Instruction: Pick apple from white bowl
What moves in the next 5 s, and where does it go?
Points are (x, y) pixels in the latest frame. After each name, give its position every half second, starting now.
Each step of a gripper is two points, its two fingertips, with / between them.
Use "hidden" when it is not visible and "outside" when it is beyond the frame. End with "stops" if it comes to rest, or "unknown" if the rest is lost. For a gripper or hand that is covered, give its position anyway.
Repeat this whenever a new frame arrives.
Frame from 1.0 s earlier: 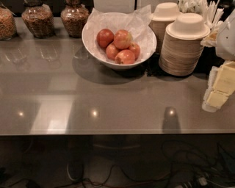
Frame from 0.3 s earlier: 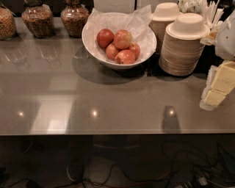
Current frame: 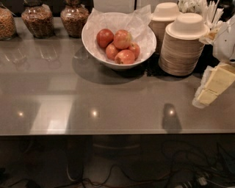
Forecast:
robot gripper: (198, 105)/(200, 40) (175, 87)/(189, 25) (155, 67)/(174, 8) (140, 56)/(157, 2) (128, 53)/(144, 2) (122, 52)/(139, 5) (119, 52)/(136, 9) (117, 52)/(132, 14) (116, 52)/(129, 23) (118, 50)/(127, 31) (120, 49)/(130, 30)

